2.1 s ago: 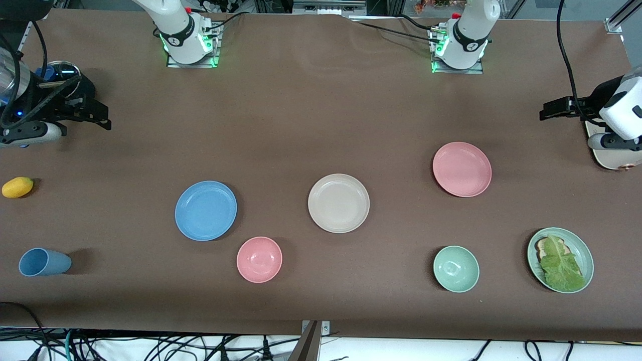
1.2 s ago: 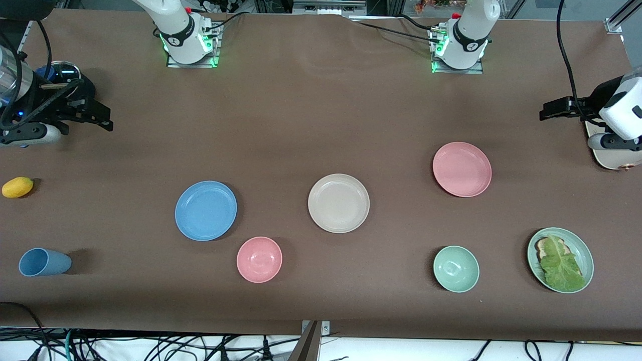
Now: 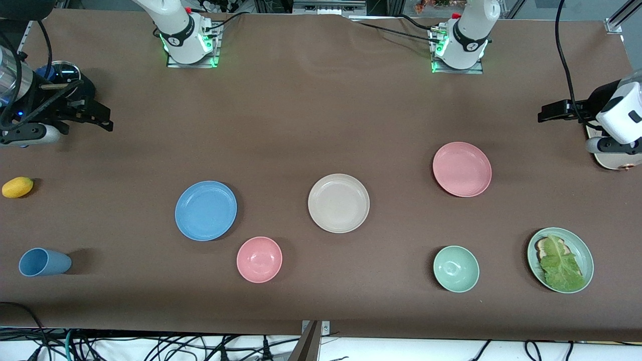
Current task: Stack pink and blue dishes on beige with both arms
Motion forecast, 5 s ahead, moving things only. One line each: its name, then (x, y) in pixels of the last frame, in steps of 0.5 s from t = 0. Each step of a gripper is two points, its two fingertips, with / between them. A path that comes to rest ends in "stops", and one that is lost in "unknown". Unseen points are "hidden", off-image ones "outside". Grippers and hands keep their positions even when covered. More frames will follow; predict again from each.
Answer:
robot's left gripper: (540, 117)/(577, 118) (539, 118)/(576, 119) (534, 118)/(570, 119) (524, 132)/(557, 133) (511, 145)/(542, 145) (491, 163)/(521, 165) (496, 177)/(524, 178) (490, 168)/(515, 171) (491, 162)/(513, 167) (485, 167)/(505, 174) (481, 168)/(500, 176)

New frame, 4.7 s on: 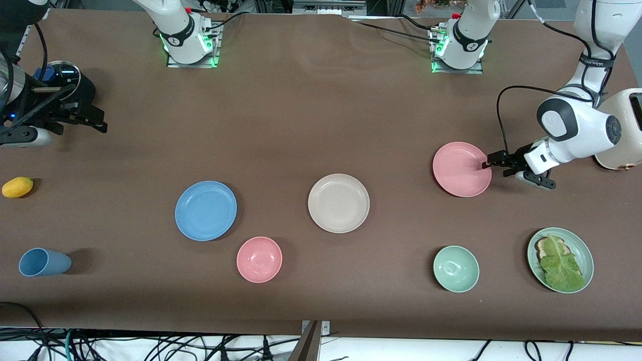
pink plate: (462, 169) (462, 169) (462, 169) (459, 169) (459, 172) (422, 179) (366, 179) (343, 185) (335, 192) (339, 197) (341, 200)
robot's left gripper: (484, 167)/(503, 174) (478, 169)/(497, 176) (478, 170)/(495, 177) (483, 176)/(485, 177) (484, 180)/(485, 180) (449, 187)/(450, 188) (395, 184)/(397, 184) (364, 188)/(365, 188) (362, 194)/(363, 194) (367, 199)/(368, 199) (368, 201)/(371, 201)
robot's right gripper: (64, 131)/(104, 129) (64, 131)/(104, 129) (64, 131)/(104, 129) (65, 131)/(105, 129) (65, 131)/(105, 130) (78, 150)/(117, 148) (107, 183)/(141, 182) (134, 199)/(164, 197) (152, 210)/(178, 209) (163, 211)/(185, 210) (171, 211)/(182, 211)

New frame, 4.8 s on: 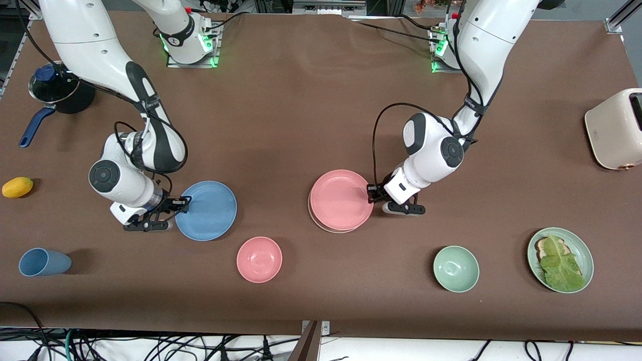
blue plate: (206, 211) (206, 211) (207, 211) (206, 208) (218, 201) (276, 193) (326, 193) (341, 193) (342, 196) (341, 199) (339, 202)
robot's left gripper: (369, 201)/(370, 201) (364, 201)/(376, 202) (371, 198)/(394, 201) (419, 196)/(444, 200) (474, 194)/(502, 199) (514, 179)/(546, 185) (560, 155)/(598, 159) (566, 129)/(606, 134) (549, 114)/(589, 116) (546, 114)/(585, 118) (542, 120)/(580, 123)
robot's right gripper: (168, 211)/(184, 210) (173, 211)/(180, 211) (176, 212)/(178, 212) (169, 212)/(171, 212) (180, 205)/(182, 204) (244, 192)/(246, 192) (301, 187)/(302, 187) (312, 185)/(313, 185) (312, 189)/(314, 189) (308, 191)/(314, 192) (300, 194)/(312, 196)

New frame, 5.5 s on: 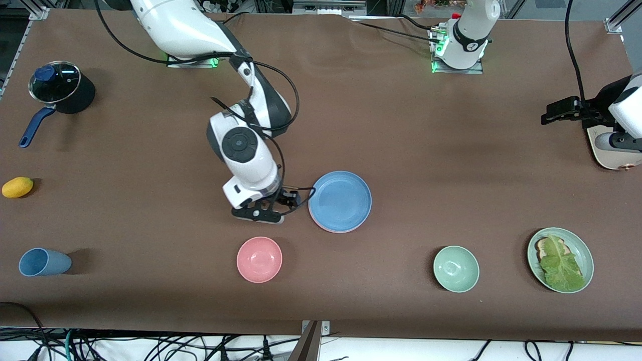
robot's right gripper: (264, 204)/(289, 207) (203, 195)/(236, 196) (130, 156)/(167, 154) (102, 124)/(141, 121) (93, 122)/(133, 119) (82, 119)/(123, 116) (77, 116)/(118, 117) stops

